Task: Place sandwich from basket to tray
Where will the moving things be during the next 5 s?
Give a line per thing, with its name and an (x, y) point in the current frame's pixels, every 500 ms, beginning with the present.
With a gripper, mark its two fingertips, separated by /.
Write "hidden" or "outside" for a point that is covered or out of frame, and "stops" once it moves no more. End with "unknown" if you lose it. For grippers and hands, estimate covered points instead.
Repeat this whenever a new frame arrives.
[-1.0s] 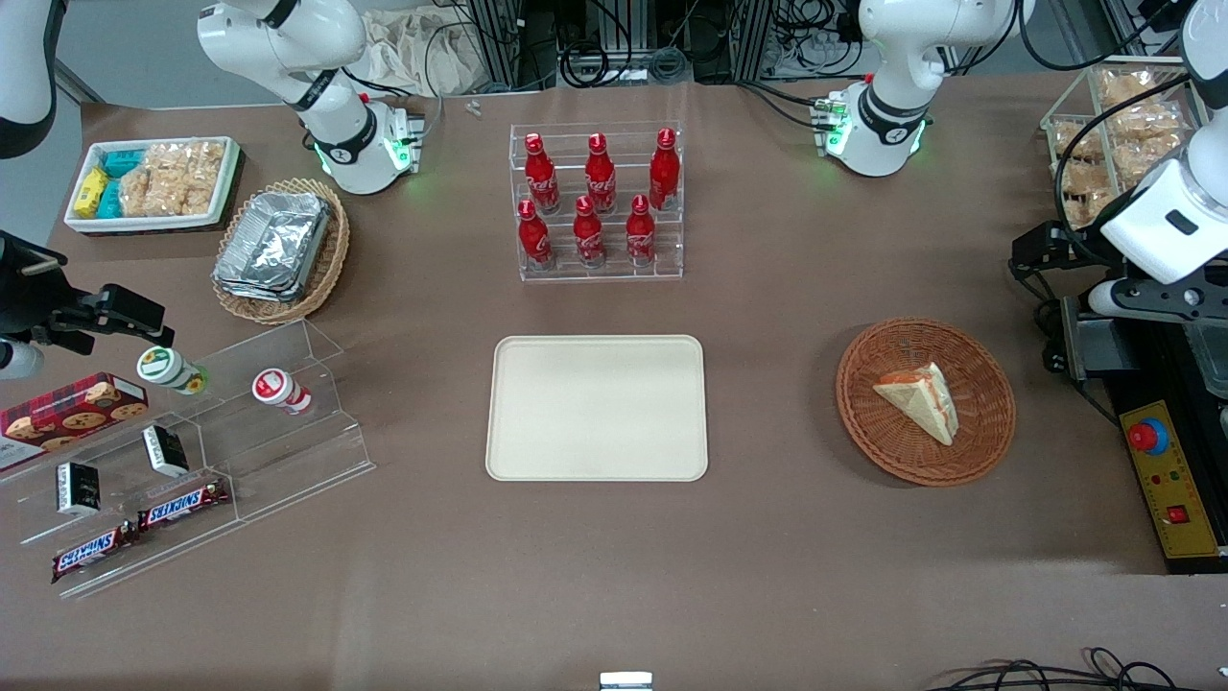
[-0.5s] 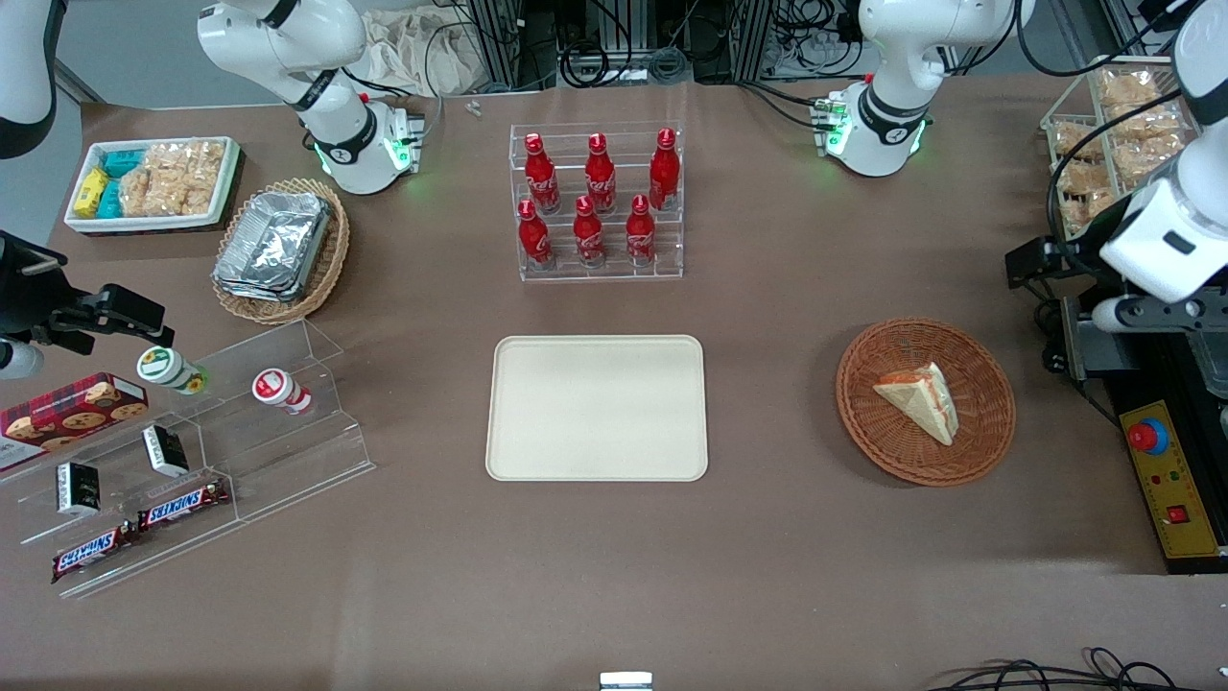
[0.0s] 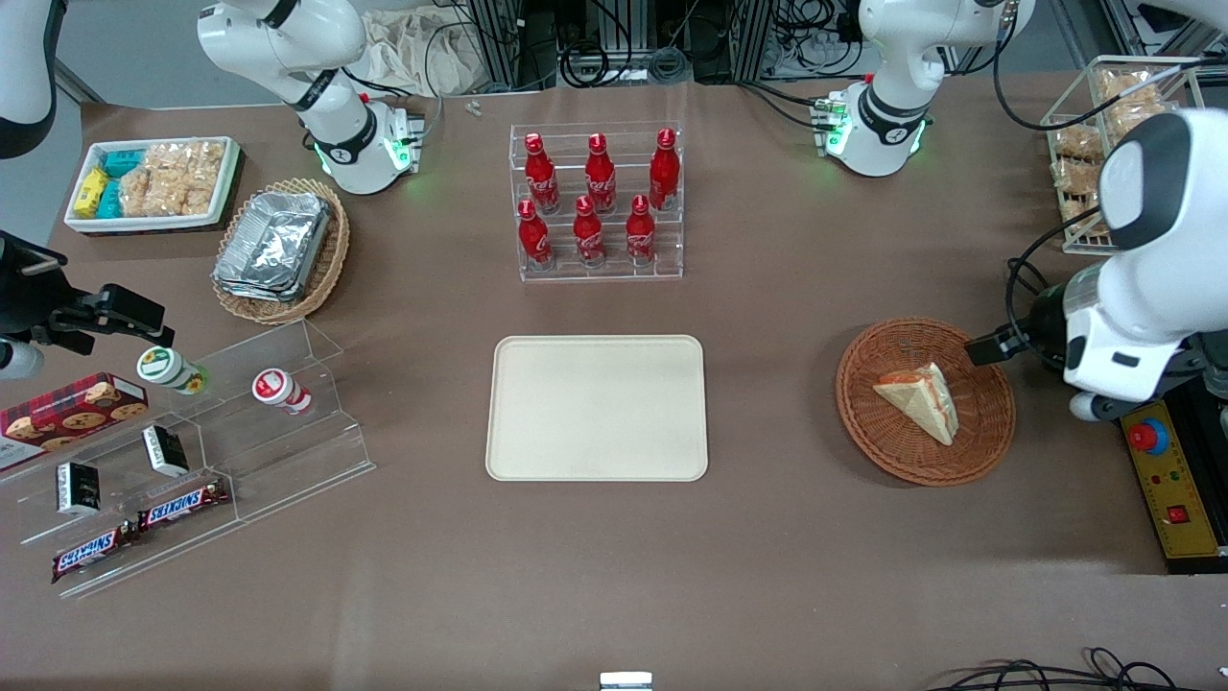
triangular sandwich: (921, 401) (921, 401) (921, 401) (921, 401) (937, 381) (913, 342) (803, 346) (710, 373) (682, 390) (673, 395) (673, 395)
gripper: (976, 361)/(1034, 329) (950, 385)/(992, 347) (920, 399)/(950, 360) (914, 402)/(927, 384) (939, 374)/(947, 367) (922, 323)/(935, 319) (788, 316)/(801, 316) (685, 350)/(696, 350) (672, 375)/(682, 375) (651, 395)/(694, 392) (701, 422)/(760, 407)

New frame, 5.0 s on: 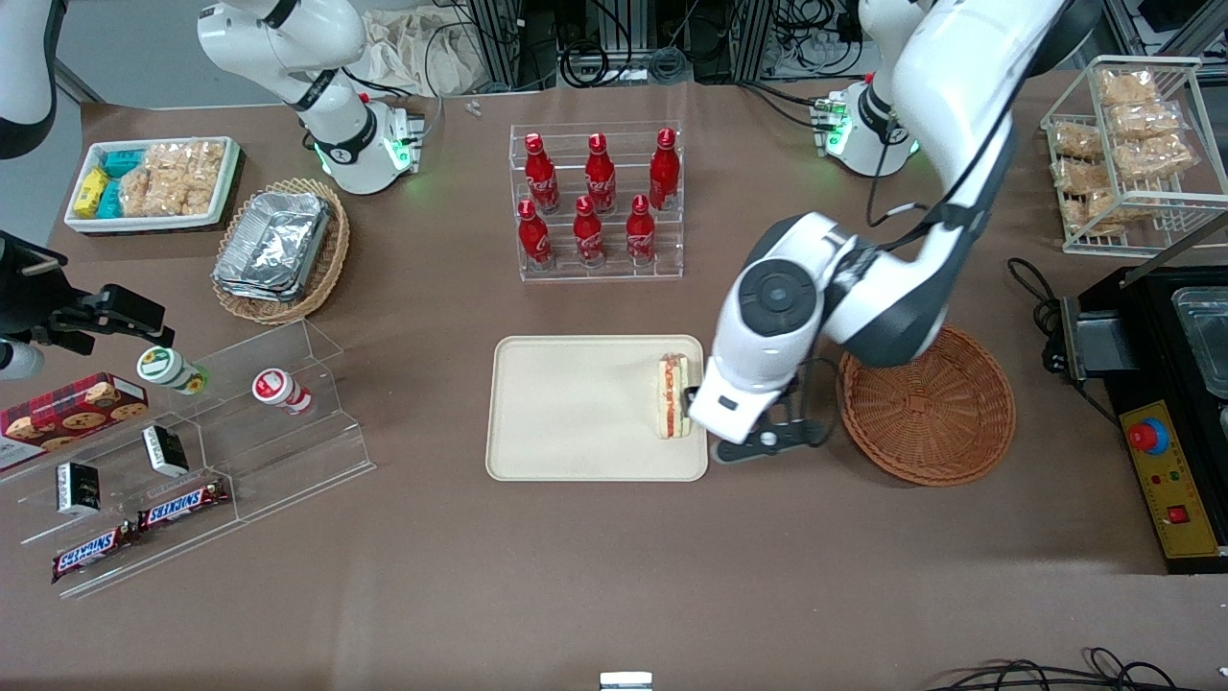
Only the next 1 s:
gripper: (706, 423)/(766, 407) (780, 363)/(849, 351) (947, 304)/(1026, 300)

